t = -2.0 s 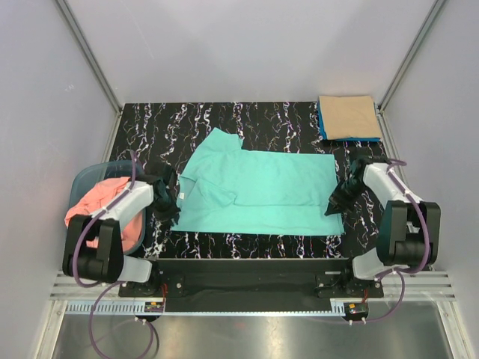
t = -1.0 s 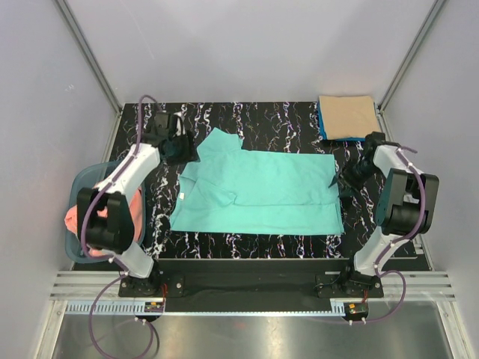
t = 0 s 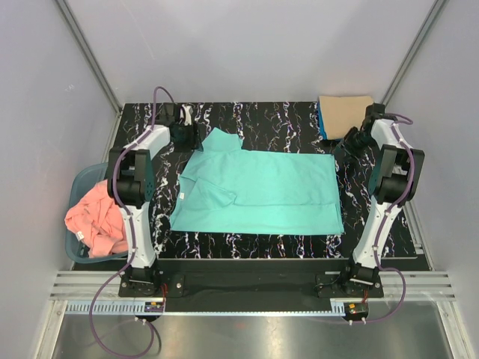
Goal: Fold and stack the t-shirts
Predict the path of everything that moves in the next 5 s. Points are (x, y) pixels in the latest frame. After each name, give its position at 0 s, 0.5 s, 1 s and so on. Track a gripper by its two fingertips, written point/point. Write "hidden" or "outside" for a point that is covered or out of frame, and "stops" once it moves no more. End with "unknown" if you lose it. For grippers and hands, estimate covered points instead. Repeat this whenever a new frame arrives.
robot's left gripper: (190, 150)/(202, 149) (197, 144)/(206, 141) (201, 144)/(209, 141) (207, 141)/(208, 141) (209, 141)/(209, 141) (206, 127)/(206, 127) (199, 147)/(199, 147) (193, 162)/(193, 162) (193, 177)/(193, 177) (194, 159)/(194, 159) (193, 179)/(193, 179)
robot's right gripper: (333, 155)/(339, 161) (331, 158)/(337, 163) (329, 154)/(335, 160) (329, 153)/(331, 156) (331, 150)/(331, 150) (334, 148)/(334, 148) (336, 162)/(336, 162) (336, 178)/(336, 178) (335, 185)/(335, 185) (336, 164)/(336, 164) (334, 181)/(334, 181)

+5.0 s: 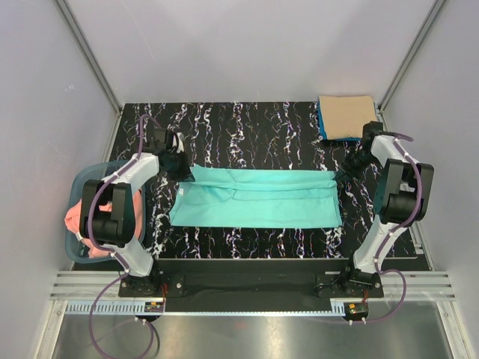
turquoise t-shirt: (256, 198) (256, 198) (256, 198) (256, 198) (256, 201) (256, 205) (255, 212) (254, 215) (260, 213) (265, 206) (265, 206)
robot's left gripper: (193, 179)/(193, 179) (193, 181)/(193, 181) (186, 178)/(195, 176) (243, 173)/(245, 173) (241, 181)/(244, 182) (236, 199)/(238, 200) (236, 203)/(238, 203) (237, 207)/(239, 207) (236, 193)/(247, 197) (200, 166)/(213, 166) (202, 168)/(213, 168)
robot's right gripper: (334, 180)/(334, 180) (334, 188)/(334, 188) (331, 177)/(339, 183) (287, 174)/(290, 177) (286, 175)/(288, 178) (286, 178)/(288, 180) (283, 181)/(285, 183) (276, 198)/(277, 199) (288, 203)/(288, 204) (281, 183)/(287, 187) (242, 171)/(250, 175)

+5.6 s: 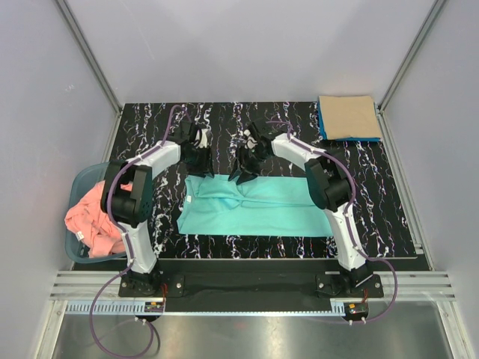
robot's left gripper: (205, 176)/(213, 175) (210, 177)/(210, 177) (206, 185)/(206, 185) (202, 204)/(206, 204) (198, 199)/(204, 199) (207, 189)/(212, 188) (202, 197)/(207, 195) (202, 195)/(208, 194) (210, 215)/(212, 215) (198, 213)/(207, 211) (186, 186)/(195, 182)
robot's right gripper: (230, 180)/(237, 184) (233, 183)/(233, 183) (237, 192)/(237, 192) (234, 208)/(234, 208) (234, 208)/(241, 210) (229, 194)/(233, 195) (239, 217)/(243, 218) (238, 210)/(244, 211) (245, 218)/(248, 219) stops

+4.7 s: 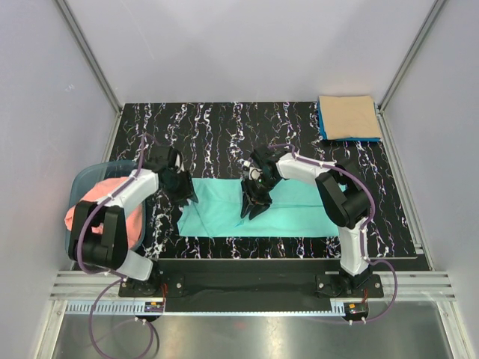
turquoise t-shirt: (265, 208) (265, 208) (264, 207) (263, 206) (261, 206) (262, 205) (264, 204) (264, 204) (264, 204) (262, 199) (260, 184)
robot's left gripper: (189, 204)/(197, 201) (187, 185)/(195, 182) (192, 182)/(195, 181) (187, 180)/(194, 176) (194, 180)/(198, 179) (197, 195)/(201, 194) (181, 167)/(203, 164) (163, 191)/(187, 183) (163, 202)/(181, 192) (158, 199)/(180, 190) (154, 195)/(178, 188)
robot's right gripper: (242, 217)/(250, 218) (242, 217)/(249, 218) (243, 218)/(249, 219) (246, 220)/(252, 221) (234, 202)/(237, 202) (242, 216)/(243, 217) (254, 198)/(265, 196) (240, 203)/(256, 186) (227, 214)/(237, 195) (218, 213)/(229, 194) (220, 162)/(241, 161)

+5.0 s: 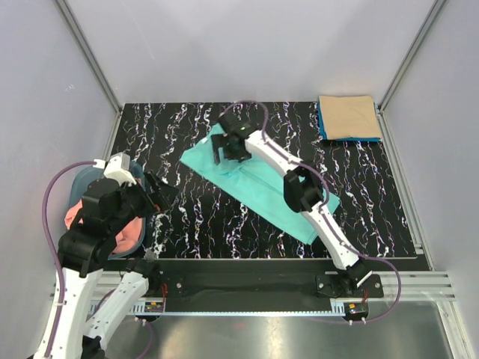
turquoise t-shirt: (260, 184) (269, 181) (272, 181) (272, 181) (262, 176) (241, 178) (237, 184) (244, 184) stops
robot's left gripper: (154, 195)/(178, 188) (155, 194)/(179, 187) (165, 198)/(186, 189) (170, 199)/(190, 190) (166, 203)/(188, 195) (161, 210)/(184, 202) (166, 224)/(187, 215) (173, 231)/(191, 223) (200, 248)/(212, 242) (206, 255)/(221, 244) (213, 248)/(224, 239)
robot's right gripper: (218, 165)/(239, 162) (232, 149)/(252, 156) (260, 161)/(283, 155) (275, 200)/(296, 191) (264, 196)/(285, 189) (221, 180)/(241, 189) (228, 191)/(249, 200) (224, 186)/(247, 189) (280, 214)/(294, 218) (278, 236)/(292, 243) (277, 236)/(288, 242)

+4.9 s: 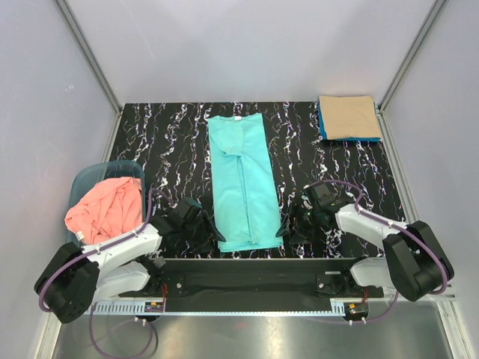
turquoise t-shirt: (244, 184) (244, 184) (244, 184) (244, 187) (242, 178) (240, 163) (239, 156) (239, 156) (240, 153) stops
robot's left gripper: (212, 248)/(224, 240) (216, 247)/(223, 241) (219, 245)/(221, 243) (219, 249)/(219, 249) (220, 235)/(220, 235) (210, 189)/(210, 189) (209, 164)/(209, 164) (211, 166)/(211, 166) (211, 162)/(211, 162) (211, 159)/(215, 156) (198, 153)/(208, 148)
robot's right gripper: (277, 235)/(289, 242) (274, 238)/(284, 243) (275, 240)/(280, 243) (277, 247)/(277, 247) (274, 230)/(274, 230) (266, 185)/(266, 185) (263, 159)/(263, 159) (263, 161)/(263, 161) (264, 155)/(264, 155) (263, 152)/(264, 154) (271, 149)/(281, 157)

